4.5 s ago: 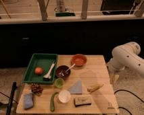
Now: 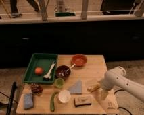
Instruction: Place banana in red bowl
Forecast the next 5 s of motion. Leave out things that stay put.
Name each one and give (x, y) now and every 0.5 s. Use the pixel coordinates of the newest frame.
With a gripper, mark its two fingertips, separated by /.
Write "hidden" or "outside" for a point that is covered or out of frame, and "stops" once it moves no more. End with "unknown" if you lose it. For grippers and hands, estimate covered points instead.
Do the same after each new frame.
yellow banana: (95, 88) (95, 88) (95, 88) (94, 85) (93, 83) (93, 80) (92, 78) (91, 75) (90, 73) (89, 70) (88, 68)
robot's right gripper: (102, 100)/(99, 84) (102, 100)/(99, 85) (100, 100)/(96, 84) (100, 98)/(95, 84) (99, 93)/(97, 87) (98, 87)/(98, 86) (101, 81)/(101, 80) (102, 77)/(102, 76) (98, 74)/(98, 73) (95, 71)/(95, 70) (92, 68)/(92, 68)

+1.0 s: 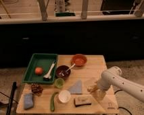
yellow banana: (95, 88) (94, 85) (93, 83) (93, 80) (92, 78) (91, 75) (90, 73) (89, 70) (88, 68) (87, 65) (85, 64)
robot's right gripper: (100, 100)/(96, 84) (100, 98)/(95, 84) (99, 93)/(97, 87) (98, 87)/(98, 86) (101, 81)/(101, 80) (102, 77)/(102, 76) (98, 74)/(98, 73) (95, 71)/(95, 70) (92, 68)/(92, 68) (90, 66)/(90, 65) (88, 64)/(88, 63)

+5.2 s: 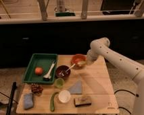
yellow banana: (84, 63) (84, 62) (83, 62) (83, 61) (83, 61) (82, 60) (82, 60) (82, 59) (81, 58) (80, 58) (80, 58)
robot's right gripper: (87, 64)/(87, 63) (85, 62)/(85, 61) (84, 61)/(83, 60) (83, 60)/(82, 59) (83, 59)/(83, 58) (84, 59)/(83, 58) (84, 58)/(84, 58) (84, 58)/(84, 58) (83, 58)/(83, 58) (83, 59)/(82, 56) (84, 62)/(80, 52)

